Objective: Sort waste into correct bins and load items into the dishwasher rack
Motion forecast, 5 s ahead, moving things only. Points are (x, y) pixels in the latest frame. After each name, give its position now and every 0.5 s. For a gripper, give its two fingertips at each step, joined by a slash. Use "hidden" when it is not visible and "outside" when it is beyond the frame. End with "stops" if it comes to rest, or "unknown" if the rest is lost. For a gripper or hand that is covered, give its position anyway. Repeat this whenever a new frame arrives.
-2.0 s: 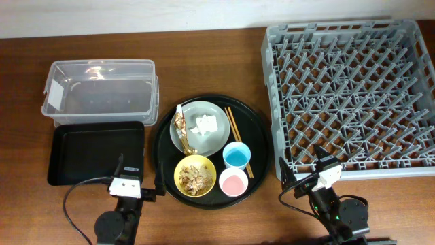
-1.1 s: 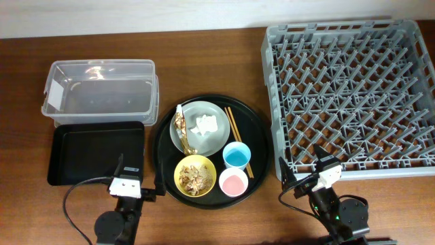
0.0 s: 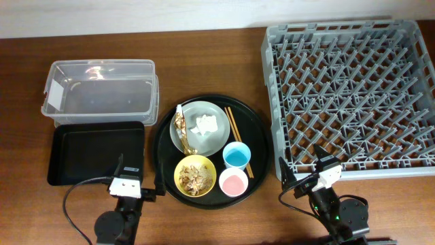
pink cup: (233, 182) (233, 182) (233, 182) (233, 182) (233, 182) (231, 180) (229, 158) (244, 150) (287, 144) (312, 142) (314, 140)
blue cup: (237, 156) (237, 156) (237, 156) (237, 156) (237, 156) (239, 152) hidden hidden hidden (236, 157) (246, 143)
robot's left gripper: (123, 155)/(160, 159) (123, 155)/(160, 159) (128, 155)/(164, 161) (146, 153)/(180, 170) (184, 152)/(205, 161) (218, 181)/(218, 181) (221, 145)/(221, 145) (221, 145)/(221, 146) (190, 136)/(214, 144) (208, 142)/(227, 154) (236, 133)/(236, 133)
robot's right gripper: (281, 157)/(313, 145) (281, 157)/(313, 145) (281, 157)/(313, 145) (285, 162)/(318, 147) (279, 134)/(311, 134) (295, 146)/(330, 151) (229, 173)/(232, 149) (229, 165)/(231, 148) (325, 135)/(343, 141) (310, 126)/(344, 134) (295, 164)/(319, 158)

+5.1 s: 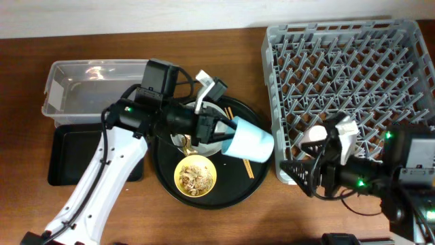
blue cup: (248, 140) (260, 139) (322, 126) (347, 135) stops
yellow bowl: (195, 176) (195, 176) (195, 176) (195, 175) (191, 168) (126, 130) (149, 139) (202, 167) (210, 174) stops
food scraps: (195, 179) (195, 179) (195, 179) (194, 178) (190, 171) (108, 151) (116, 148) stops
crumpled white napkin: hidden hidden (205, 125) (205, 125) hidden (206, 122) (206, 122) (206, 122) hidden (130, 90) (131, 90)
gold wrapper: (187, 131) (187, 131) (187, 131) (187, 130) (188, 123) (186, 121) (186, 121) hidden hidden (184, 122) (145, 105)
robot's left gripper: (243, 132)/(243, 132) (244, 135)/(244, 135) (207, 130)/(228, 138) (198, 131)/(221, 139) (217, 181)/(218, 181) (130, 125)/(130, 125) (117, 124)/(117, 124) (222, 182)/(230, 187) (206, 129)/(206, 129) (177, 97)/(199, 103) (176, 80)/(176, 80)
robot's right gripper: (282, 164)/(301, 147) (245, 159)/(251, 136) (313, 141)/(331, 141) (333, 121)/(362, 137) (339, 132)/(372, 149) (338, 131)/(372, 148) (338, 132)/(371, 149) stops

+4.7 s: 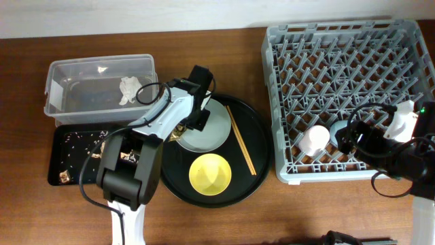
yellow bowl: (210, 174) (210, 174) (210, 174) (210, 174) (210, 174) (252, 140) (294, 105) (327, 77) (330, 75) (344, 83) (357, 92)
gold wrapper: (184, 122) (119, 94) (115, 93) stops
robot's left gripper: (192, 124)/(192, 124) (117, 77)/(141, 77) (111, 118)/(161, 125) (117, 159)/(156, 161) (134, 156)/(169, 161) stops
robot's right gripper: (337, 134)/(370, 152) (337, 135)/(370, 152) (336, 137)/(370, 155) (337, 137)/(370, 155) (302, 135)/(329, 140) (232, 175)/(233, 175) (375, 70)/(376, 70) (323, 78)/(340, 75) (345, 77)/(358, 86) (377, 62)/(377, 62) (326, 77)/(340, 72)

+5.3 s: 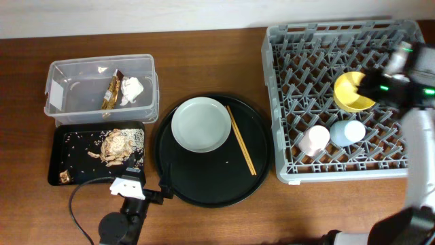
yellow bowl: (354, 91) (366, 78) (343, 82) (323, 94) (323, 94) hidden hidden hidden hidden (324, 96) (326, 98)
grey plate: (201, 125) (201, 125) (201, 125) (209, 115) (283, 47) (309, 40) (299, 46) (315, 44) (334, 41) (328, 46) (312, 57)
robot's right gripper: (350, 77)/(372, 84) (384, 87)/(384, 87) (342, 77)/(352, 74) (207, 142)/(221, 147) (343, 48)/(343, 48) (319, 61)/(320, 61) (341, 53)/(341, 54) (308, 71)/(325, 75) (351, 60)/(365, 69) (338, 63)/(343, 71) (369, 35)/(369, 35)

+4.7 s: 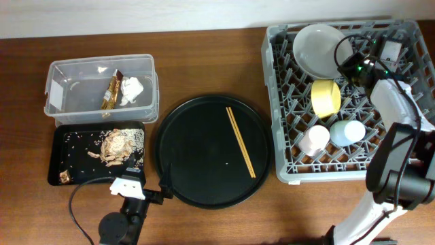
grey plate: (323, 51) (303, 62) (291, 65) (290, 65) stops
wooden chopstick: (242, 142) (242, 142) (242, 142) (247, 140) (249, 139) (249, 115) (267, 112) (287, 125) stops
wooden chopstick: (239, 142) (239, 142) (239, 142) (244, 141) (245, 141) (248, 140) (248, 139) (262, 155) (297, 196) (317, 222) hidden
robot's right gripper: (346, 67)/(346, 67) (335, 39)/(335, 39) (232, 144)/(249, 137) (239, 156)/(244, 154) (243, 151)/(248, 149) (245, 149)/(246, 149) (281, 119)/(292, 118) (241, 143)/(242, 142) (289, 118)/(290, 118) (277, 135)/(296, 133) (271, 215)/(291, 214)

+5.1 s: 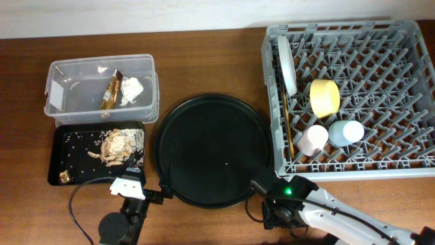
robot's right gripper: (270, 220)/(292, 219) (278, 226)/(294, 225) (276, 219)/(293, 215) (271, 213)/(275, 211) (258, 210)/(268, 200) (247, 197)/(258, 182) (256, 194)/(277, 167) (273, 195)/(294, 170) (262, 195)/(283, 169) (288, 227)/(292, 192) (277, 213)/(277, 210)

